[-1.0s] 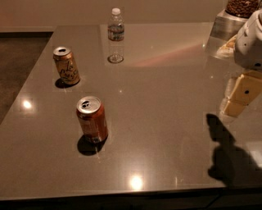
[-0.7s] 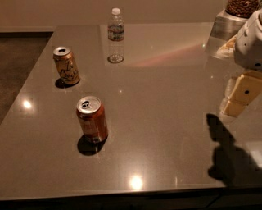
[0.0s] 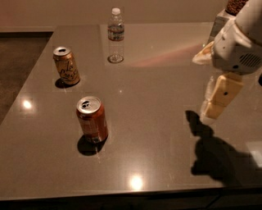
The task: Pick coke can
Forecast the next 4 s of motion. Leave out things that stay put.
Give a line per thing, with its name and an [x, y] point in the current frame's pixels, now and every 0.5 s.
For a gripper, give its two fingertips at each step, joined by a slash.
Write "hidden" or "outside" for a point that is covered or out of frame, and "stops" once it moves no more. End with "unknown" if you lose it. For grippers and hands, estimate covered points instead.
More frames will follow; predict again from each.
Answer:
red coke can: [93, 119] [93, 119] [93, 119] [93, 119] [93, 119] [93, 119] [95, 111] [100, 100] [104, 88]
robot gripper: [206, 122]/[193, 60] [177, 129]/[167, 66] [147, 136]/[142, 71] [117, 142]/[118, 76] [93, 147]/[99, 81] [83, 144]/[89, 89] [82, 130]/[89, 86] [86, 111]/[93, 76] [90, 92]/[97, 66]

